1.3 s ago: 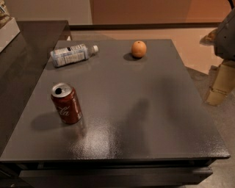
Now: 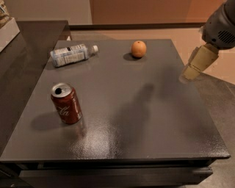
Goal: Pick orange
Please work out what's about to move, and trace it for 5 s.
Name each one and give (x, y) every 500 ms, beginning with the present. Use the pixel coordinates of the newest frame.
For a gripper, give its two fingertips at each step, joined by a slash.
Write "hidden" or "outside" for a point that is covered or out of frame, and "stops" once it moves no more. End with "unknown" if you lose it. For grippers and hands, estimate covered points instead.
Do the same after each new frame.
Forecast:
orange: (139, 50) (139, 50) (139, 50) (139, 50) (139, 50) (139, 50) (139, 50) (139, 49) (141, 48) (142, 43) (145, 35)
robot gripper: (184, 81)/(182, 75) (170, 74)/(168, 68) (157, 66)/(155, 61) (145, 60)/(144, 55) (140, 57)/(141, 52) (134, 54)/(137, 48) (130, 54)/(133, 47) (133, 54)/(135, 48) (136, 53)/(137, 46) (137, 48)/(138, 41) (140, 40)/(140, 33)

